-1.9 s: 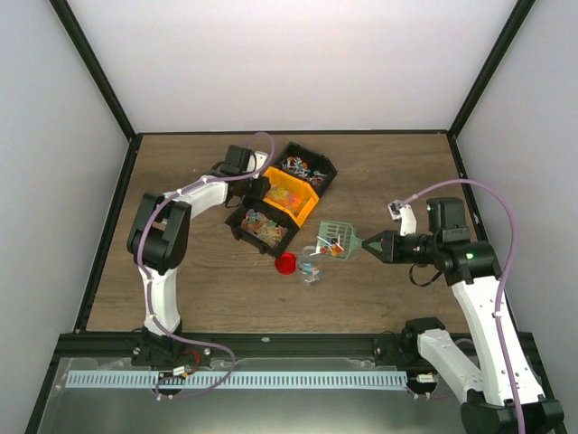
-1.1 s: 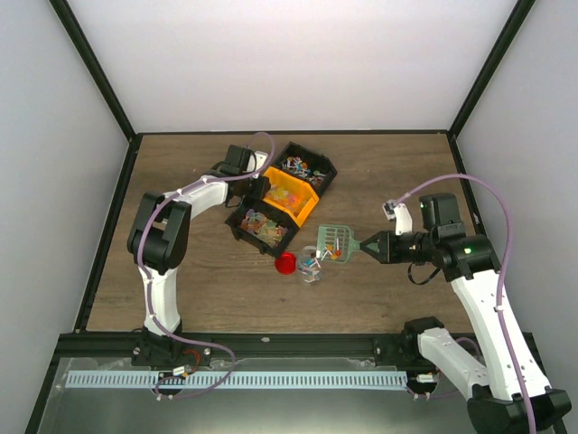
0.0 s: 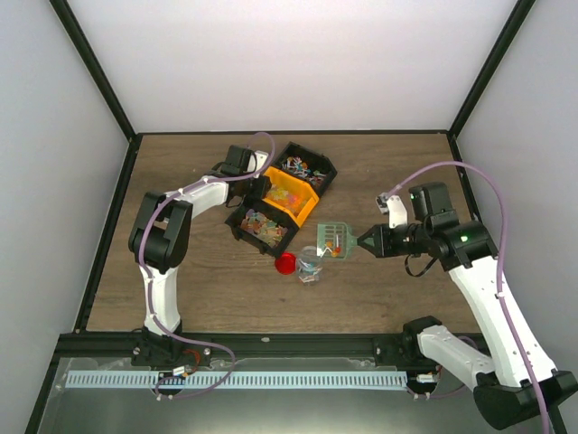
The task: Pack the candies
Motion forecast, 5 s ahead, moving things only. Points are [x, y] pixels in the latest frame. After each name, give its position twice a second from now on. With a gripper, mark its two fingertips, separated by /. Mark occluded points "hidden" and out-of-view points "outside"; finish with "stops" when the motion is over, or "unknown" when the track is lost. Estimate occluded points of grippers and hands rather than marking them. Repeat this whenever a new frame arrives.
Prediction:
green slotted scoop: [338, 241] [331, 246] [334, 238] [334, 235] [327, 242] [332, 239] [332, 238] [333, 205] [315, 188] [312, 182] [311, 188]
red lollipop: [337, 246] [330, 253] [331, 244] [316, 245] [264, 279] [219, 294] [211, 307] [220, 314] [230, 308] [233, 299] [229, 294]
robot's right gripper: [359, 241]/[361, 241] [350, 245]/[353, 245] [352, 236]/[355, 236] [353, 234]/[355, 233] [343, 242]/[346, 241] [348, 238]/[350, 238] [345, 237]/[348, 236] [346, 211]/[349, 210] [326, 184]/[328, 185] [324, 182]/[326, 183] [320, 185]/[323, 186]

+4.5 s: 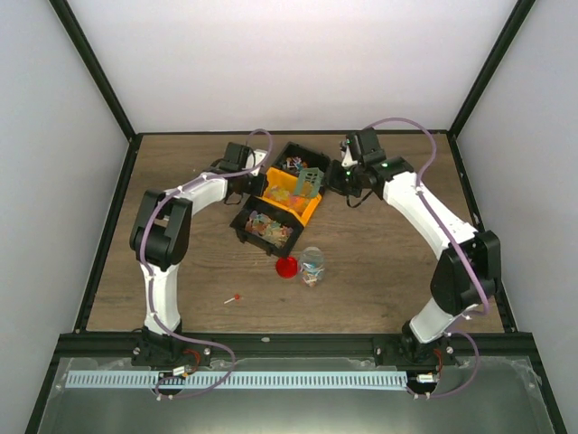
green slotted scoop: [312, 182] [311, 188] [312, 188] [309, 190] [302, 188] [298, 186] [301, 188] [293, 185] [294, 187] [297, 185] [303, 188]
orange bin: [292, 195] [295, 188] stops
black bin of pastel candies: [267, 227] [270, 219] [271, 215] stops
pile of colourful star candies: [287, 196] [289, 188] [290, 185] [289, 185] [286, 183] [284, 182] [284, 183] [283, 182] [285, 182] [287, 180] [293, 184]
robot's left gripper: [265, 183]/[267, 184] [269, 175]/[271, 176] stops
robot's right gripper: [322, 182]/[325, 183] [321, 186]/[324, 187] [321, 179]/[323, 180] [315, 183]/[318, 184] [310, 185]/[312, 186] [304, 185]/[306, 186] [308, 189]/[310, 190] [300, 190]/[301, 191] [305, 194]/[306, 196] [310, 190]/[310, 191] [316, 192]/[317, 193]

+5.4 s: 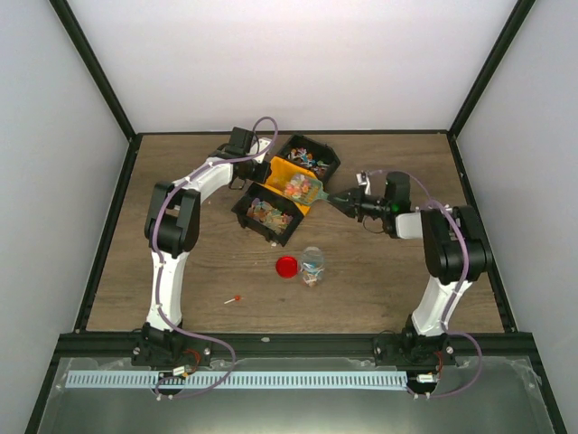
green slotted scoop: [309, 191] [319, 183] [321, 182] [318, 184] [321, 184] [324, 195] [331, 207] [332, 225] [336, 232] [339, 239] [343, 244]
pile of colourful star candies: [298, 187] [308, 180] [312, 179] [310, 182] [314, 183] [318, 192] [324, 205] [325, 222] [330, 231] [332, 237] [336, 241]
robot's right gripper: [329, 198]/[329, 199] [338, 192]/[338, 193] [341, 191]/[341, 192] [339, 193]/[339, 194] [343, 194]/[343, 195] [354, 197]/[354, 198] [355, 218]/[355, 219] [356, 238]/[356, 239] [360, 243]/[361, 244] [362, 251]/[362, 252] [366, 253]/[367, 253]

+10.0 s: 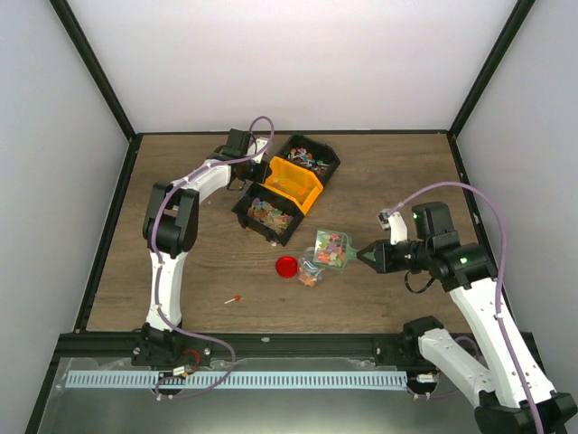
green slotted scoop: [337, 250] [339, 245] [340, 236] [342, 237] [344, 240] [345, 242] [339, 243] [338, 236] [335, 208] [332, 205] [331, 205]
orange bin: [293, 184] [293, 184] [293, 184] [293, 184] [293, 184] [293, 184] [293, 184] [292, 185] [291, 191] [293, 198] [294, 200]
black bin of lollipops: [309, 158] [309, 158] [309, 158] [309, 158] [309, 158] [309, 158] [309, 158] [309, 159] [308, 163] [311, 171] [312, 173]
black bin of pastel candies: [268, 214] [268, 214] [268, 214] [268, 214] [268, 214] [268, 214] [268, 214] [268, 215] [267, 221] [269, 228] [270, 230]
pile of colourful star candies: [330, 250] [318, 268] [316, 272] stops
robot's left gripper: [268, 172]/[270, 173] [268, 172]/[270, 172] [268, 172]/[270, 172] [268, 172]/[270, 172] [268, 172]/[270, 172] [268, 172]/[270, 172] [268, 172]/[270, 172] [268, 172]/[269, 173] [268, 178]/[270, 178] [273, 185]/[275, 185] [272, 185]/[275, 186]
robot's right gripper: [359, 255]/[361, 255] [358, 250]/[360, 249] [359, 242]/[362, 242] [362, 241]/[364, 241] [363, 244]/[365, 244] [363, 246]/[365, 246] [356, 246]/[358, 245] [356, 240]/[358, 239] [355, 209]/[357, 209] [351, 212]/[353, 211] [349, 212]/[352, 211]

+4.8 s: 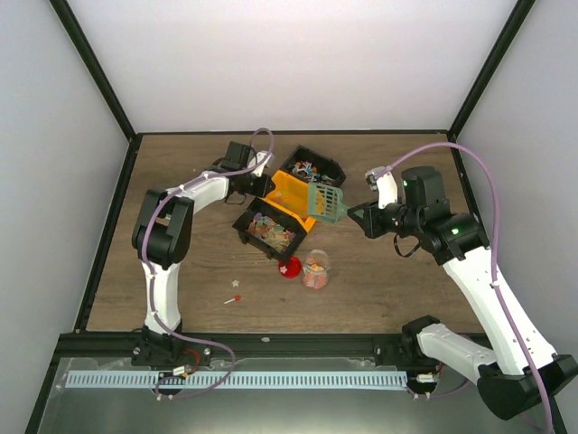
green slotted scoop: [331, 204] [331, 206] [360, 184] [375, 178] [372, 180] [371, 182] [371, 183] [357, 182] [340, 181] [332, 180] [325, 180]
clear plastic jar: [316, 269] [316, 269] [316, 269] [316, 269] [316, 269] [319, 266] [326, 263] stops
pile of colourful star candies: [315, 274] [315, 274] [315, 274] [315, 274] [315, 274] [319, 272] [325, 270] stops
robot's left gripper: [273, 186]/[274, 186] [268, 171]/[277, 175] [283, 186]/[293, 190] [275, 235]/[288, 243] [284, 276]/[296, 287] [301, 269]/[315, 281] [311, 267]/[325, 281] [305, 269]/[319, 287] [248, 193]/[263, 195] [257, 161]/[268, 162] [266, 172]/[275, 174]
robot's right gripper: [350, 211]/[352, 210] [350, 214]/[352, 213] [376, 191]/[379, 191] [385, 189]/[388, 189] [383, 192]/[386, 192] [383, 193]/[386, 194] [384, 195]/[386, 195] [374, 192]/[376, 193] [349, 180]/[351, 181] [339, 180]/[341, 181] [340, 186]/[341, 186]

